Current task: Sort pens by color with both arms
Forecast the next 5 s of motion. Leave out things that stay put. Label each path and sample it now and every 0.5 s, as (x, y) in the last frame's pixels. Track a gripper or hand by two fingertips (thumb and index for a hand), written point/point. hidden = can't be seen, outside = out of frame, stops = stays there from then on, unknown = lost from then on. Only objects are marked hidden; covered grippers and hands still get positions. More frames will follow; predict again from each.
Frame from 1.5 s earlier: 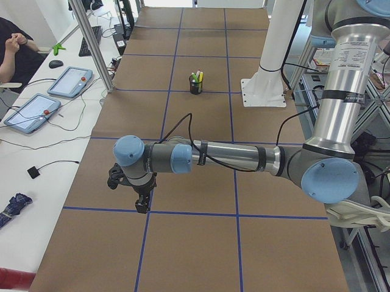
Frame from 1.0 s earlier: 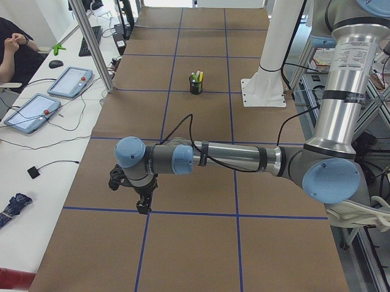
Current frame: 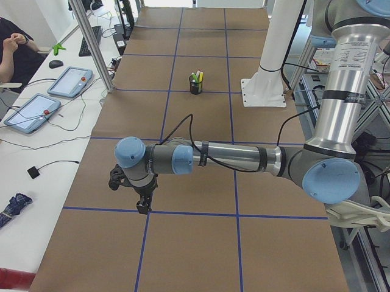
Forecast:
robot's left gripper: (149, 210)/(155, 188) (148, 209)/(154, 187) (146, 207)/(153, 186) (146, 207)/(152, 185) (143, 201)/(150, 180) (135, 185)/(146, 166) (132, 159)/(145, 145) (130, 143)/(144, 131) (132, 139)/(146, 128) (134, 137)/(148, 126) (135, 137)/(149, 126)
robot's right gripper: (195, 5)/(197, 0) (195, 5)/(196, 0) (192, 4)/outside (191, 5)/(191, 0) (191, 5)/(191, 1) (191, 6)/(191, 1) (191, 6)/(191, 1) (190, 7)/(190, 3) (186, 13)/(184, 8) (181, 27)/(178, 22) (180, 42)/(177, 34)

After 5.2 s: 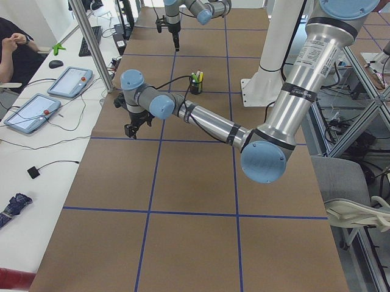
human hand on the left: (12, 39)/(16, 42) (12, 38)/(16, 41) (13, 37)/(17, 40) (12, 36)/(17, 38) (10, 35)/(16, 37) (9, 34)/(15, 35) (15, 35)/(21, 37) (24, 37)/(29, 40) (30, 38)/(35, 43) outside outside
human hand on the right: (12, 35)/(11, 39) (11, 35)/(10, 39) (11, 35)/(9, 39) (11, 34)/(9, 39) (11, 34)/(8, 39) (11, 34)/(8, 39) (9, 39)/(8, 44) (7, 46)/(7, 51) (5, 50)/(7, 56) outside outside
robot's right gripper: (178, 51)/(176, 42) (177, 69)/(177, 58) (184, 80)/(184, 67) (186, 84)/(186, 72) (189, 86)/(189, 76) (191, 84)/(190, 76) stops

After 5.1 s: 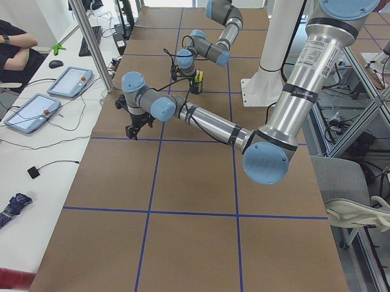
blue pen: (196, 82) (196, 82) (196, 82) (196, 82) (195, 79) (193, 76) (174, 69) (155, 62) (142, 59) (144, 66) (146, 73)
robot's right gripper: (193, 84)/(193, 78) (193, 83)/(193, 78) (194, 83)/(193, 79) (194, 83)/(193, 79) (194, 80)/(194, 78) (192, 69)/(192, 66) (178, 54)/(178, 52) (154, 49)/(155, 47) (142, 58)/(142, 56) (144, 66)/(144, 65) (149, 72)/(150, 71)

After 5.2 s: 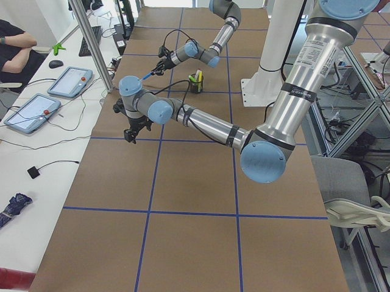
human hand on the left: outside outside outside outside outside outside outside (34, 44)/(40, 49) (13, 37)/(18, 43) (11, 62)/(11, 68) (14, 75)/(11, 81)
human hand on the right: outside outside outside outside outside outside outside outside (1, 68)/(6, 72) (1, 80)/(4, 86) (2, 86)/(4, 91)
robot's left gripper: (135, 142)/(148, 131) (133, 145)/(147, 133) (133, 144)/(147, 132) (132, 142)/(146, 131) (127, 130)/(141, 120) (126, 108)/(140, 99) (138, 94)/(151, 88) (159, 73)/(169, 70) (175, 62)/(181, 59) (185, 59)/(191, 57) (190, 63)/(195, 61)
robot's right gripper: (151, 74)/(151, 72) (152, 75)/(152, 73) (152, 75)/(152, 73) (151, 78)/(152, 72) (147, 71)/(148, 64) (140, 47)/(143, 43) (142, 37)/(145, 34) (146, 38)/(150, 34) (149, 38)/(152, 35) stops

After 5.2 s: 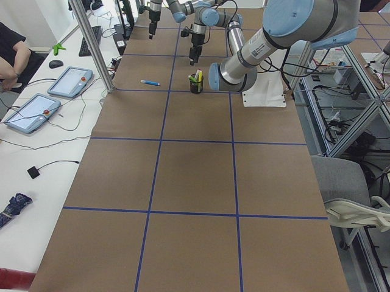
white marker with red cap: (196, 80) (196, 80) (196, 80) (196, 79) (196, 79) (194, 76) (192, 73) (188, 67) (181, 58) (168, 56) (149, 64)
robot's left gripper: (192, 66)/(196, 64) (195, 68)/(199, 66) (196, 71)/(200, 69) (197, 73)/(200, 71) (199, 72)/(200, 72) (199, 71)/(200, 70) (197, 69)/(198, 68) (197, 60)/(198, 59) (193, 52)/(194, 51) (172, 47)/(173, 45) (151, 57)/(151, 55)

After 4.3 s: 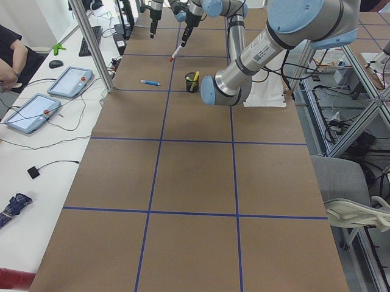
white marker with red cap: (177, 53) (158, 60) (140, 68) (132, 75) (134, 80) (137, 82) (140, 84) (141, 86) (142, 88) (143, 88) hidden
robot's left gripper: (183, 47)/(184, 46) (160, 51)/(160, 50) (143, 64)/(143, 62) (139, 74)/(139, 72) (142, 79)/(143, 78) (145, 82)/(146, 80) (146, 82)/(146, 81) (145, 82)/(147, 76) (134, 74)/(139, 66) (128, 82)/(133, 72) (123, 94)/(128, 84)
robot's right gripper: (152, 38)/(154, 35) (153, 40)/(154, 36) (153, 42)/(155, 38) (154, 43)/(155, 39) (153, 43)/(155, 39) (153, 43)/(155, 39) (153, 44)/(154, 39) (153, 44)/(155, 40) (153, 43)/(154, 39) (159, 44)/(161, 39) (169, 53)/(173, 47)

